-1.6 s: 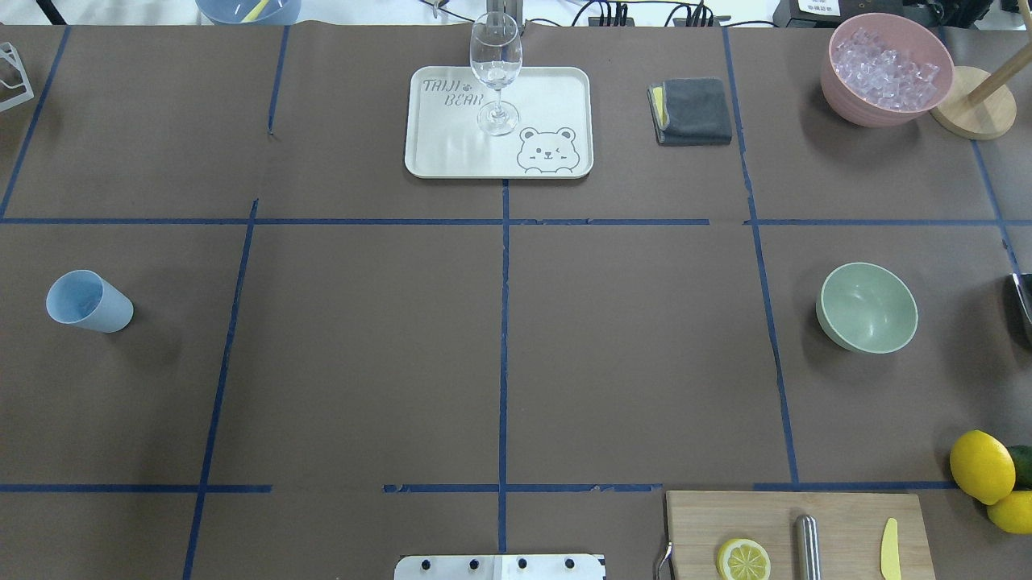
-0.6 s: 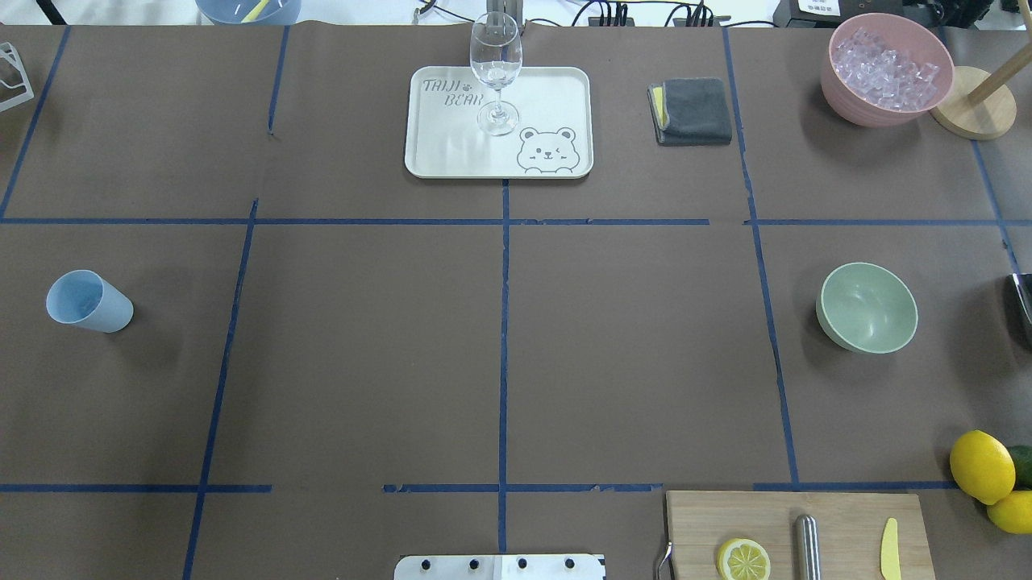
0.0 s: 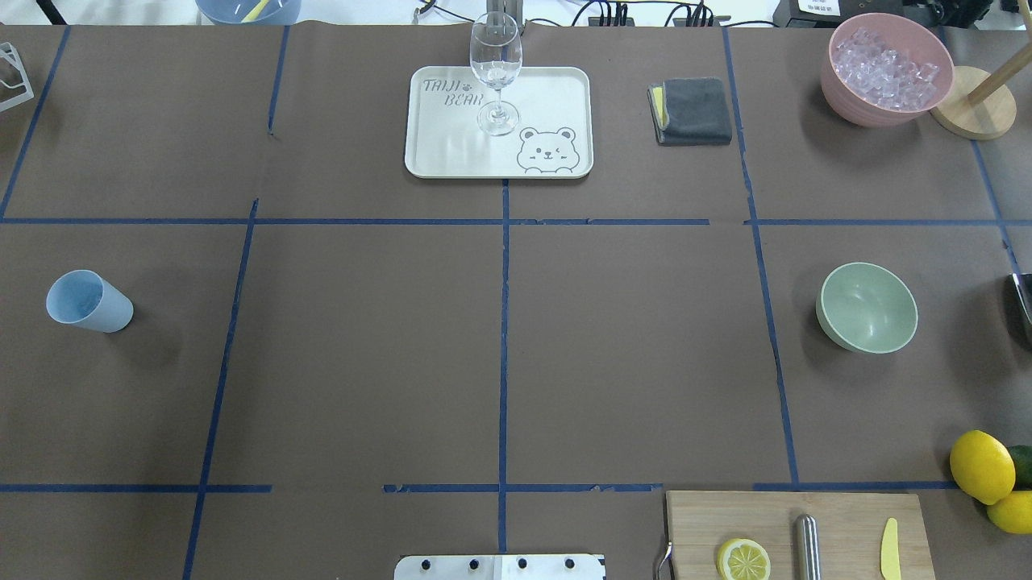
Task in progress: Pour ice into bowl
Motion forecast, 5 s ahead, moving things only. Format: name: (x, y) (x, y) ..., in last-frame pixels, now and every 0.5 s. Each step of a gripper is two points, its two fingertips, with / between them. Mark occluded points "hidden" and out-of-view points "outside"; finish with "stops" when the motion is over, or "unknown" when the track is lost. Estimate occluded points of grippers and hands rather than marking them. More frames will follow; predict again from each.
green bowl: (866, 308) (866, 308) (866, 308) (866, 308) (866, 308) (866, 308) (863, 307) (859, 307) (828, 295) (724, 270) (551, 286)
robot's right gripper: outside outside outside (951, 283)/(1004, 282) (896, 300)/(946, 303) (882, 309)/(929, 310) (884, 310)/(926, 311) (885, 314)/(904, 314) (877, 304)/(880, 304) (757, 282)/(759, 283) (581, 307)/(583, 308)

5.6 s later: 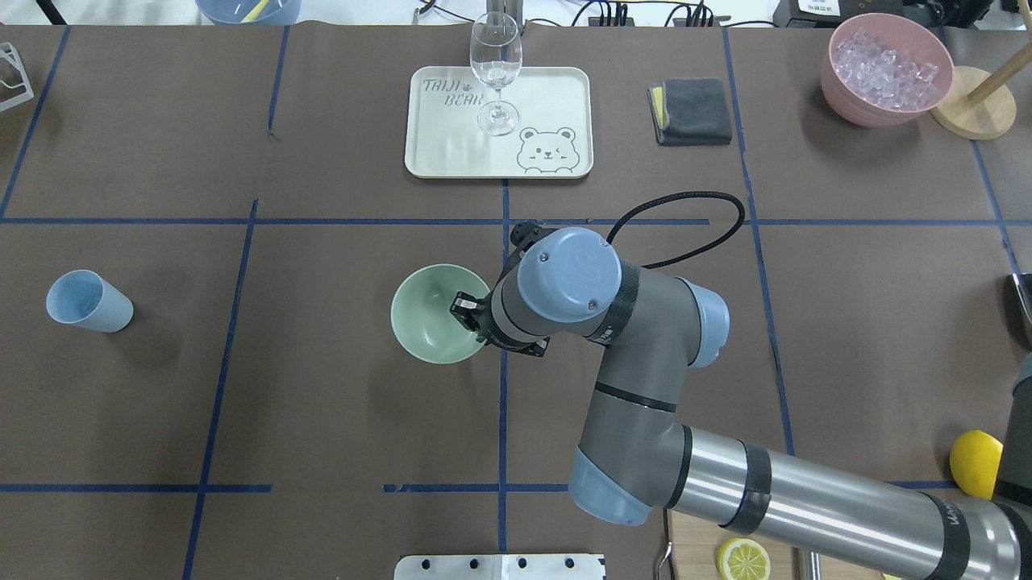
robot's left gripper: outside outside outside outside outside outside outside/(59, 308) (9, 309)/(72, 316) (19, 334)/(83, 339) (40, 339)/(102, 341) (56, 334)/(118, 336)
robot's right gripper: (485, 336)/(488, 337) (491, 347)/(493, 348) (478, 327)/(506, 341) (532, 253)/(590, 289) (579, 250)/(637, 282) (584, 250)/(642, 281) stops

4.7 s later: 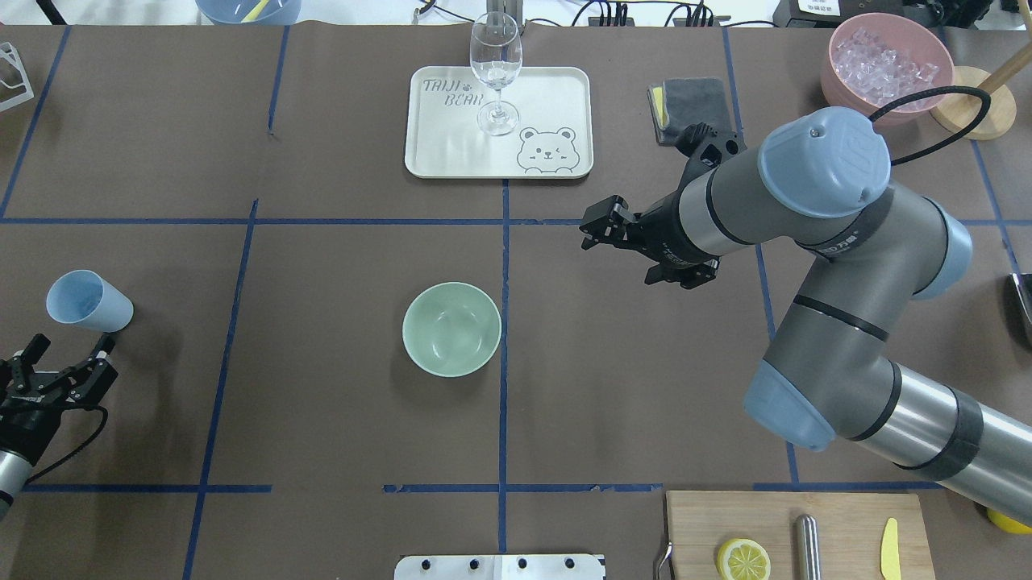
light blue cup: (89, 301) (89, 301) (89, 301) (89, 301) (89, 300) (90, 298) (90, 295) (90, 285) (89, 277) (112, 262) (172, 241)
robot's left gripper: (45, 336)/(107, 338) (61, 334)/(123, 336) (73, 337)/(134, 338) (67, 330)/(128, 331) (63, 320)/(124, 319) (81, 305)/(141, 303) (80, 292)/(142, 291) (81, 283)/(141, 280) (88, 275)/(132, 273) (100, 257)/(144, 260) (174, 225)/(220, 238)

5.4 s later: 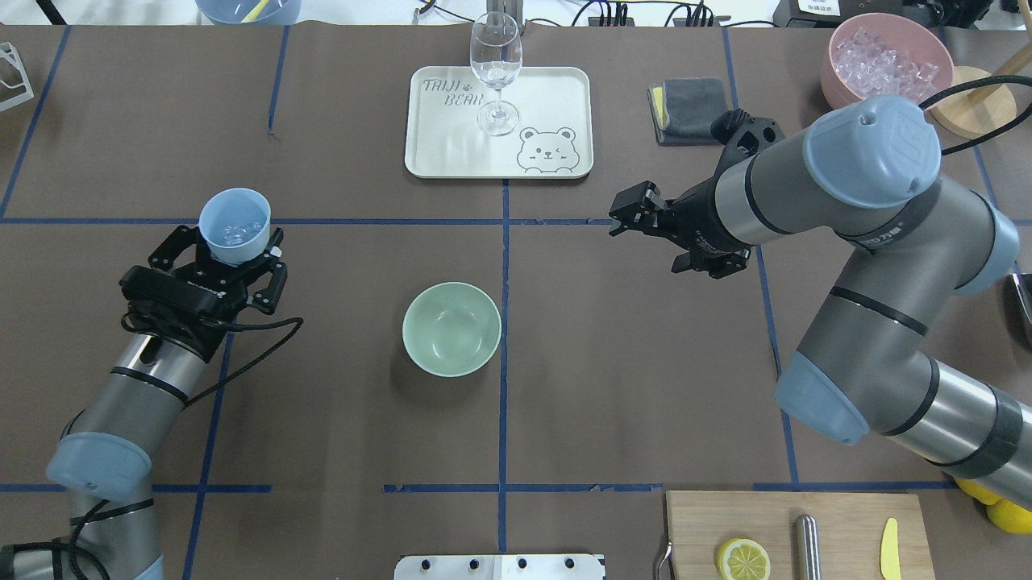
light blue cup: (235, 227) (296, 256) (356, 285) (385, 306) (398, 322) (404, 330) (410, 332) (410, 328) (407, 320) (389, 310) (336, 305)
small batch of ice cubes: (239, 238) hidden hidden hidden hidden hidden (461, 337) stops
robot's left gripper: (229, 209)/(277, 228) (308, 230)/(352, 256) (353, 257)/(386, 289) (373, 266)/(392, 301) (396, 283)/(399, 319) (407, 294)/(398, 328) (413, 294)/(398, 327) (414, 291)/(399, 324) (399, 278)/(403, 315) (354, 278)/(386, 309) (307, 293)/(354, 309)
robot's right gripper: (615, 230)/(672, 264) (640, 220)/(696, 255) (648, 218)/(704, 254) (649, 217)/(705, 253) (651, 216)/(707, 252) (652, 215)/(708, 251) (652, 215)/(707, 251) stops

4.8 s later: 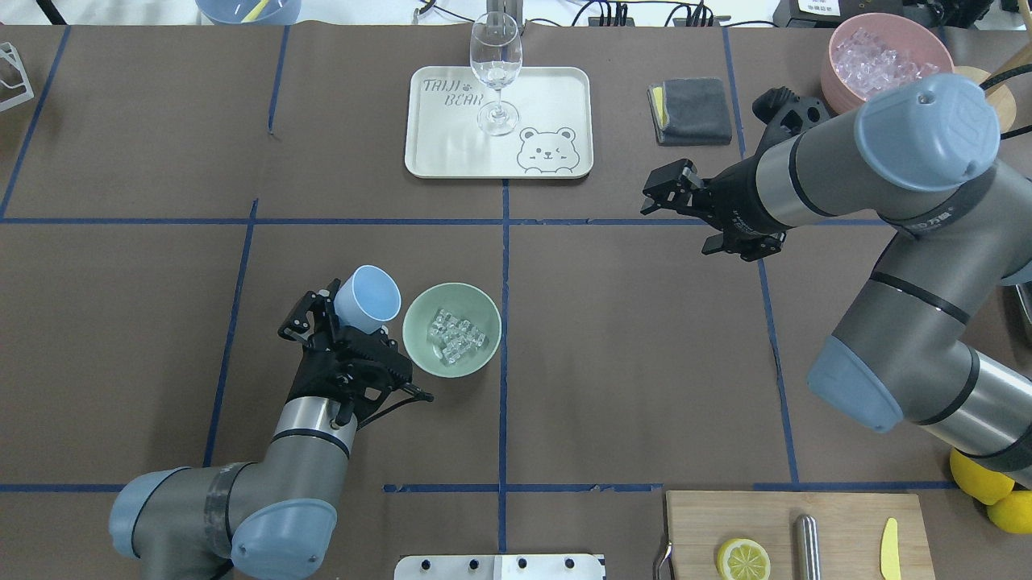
light blue cup: (364, 301) (275, 313) (196, 312) (127, 304) (71, 301) (62, 298) (56, 293) (72, 289) (77, 288) (79, 293) (81, 298)
robot's left gripper: (324, 287)/(368, 308) (257, 307)/(305, 315) (190, 311)/(239, 313) (125, 299)/(173, 297) (72, 297)/(118, 294) (62, 293)/(107, 290) (53, 287)/(99, 284) (69, 284)/(114, 281) (75, 283)/(120, 279) (72, 287)/(124, 283) (65, 291)/(129, 289)

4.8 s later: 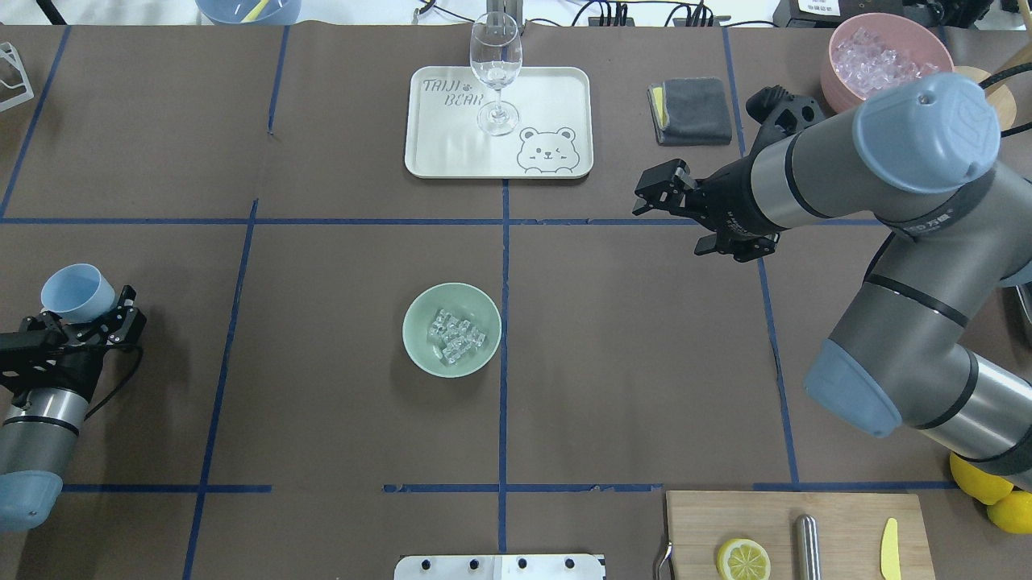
robot's left gripper: (66, 292)/(129, 289) (63, 290)/(126, 295) (59, 320)/(118, 331) (54, 345)/(109, 364) (19, 374)/(73, 400) outside/(10, 410) outside outside outside outside outside
robot's right gripper: (638, 209)/(695, 246) (637, 208)/(694, 245) (634, 206)/(691, 244) (634, 208)/(691, 245) (633, 209)/(690, 246) (614, 228)/(672, 263) (560, 274)/(621, 306) (506, 316)/(568, 342) (472, 320)/(531, 342) (473, 324)/(530, 345) (475, 332)/(517, 347)

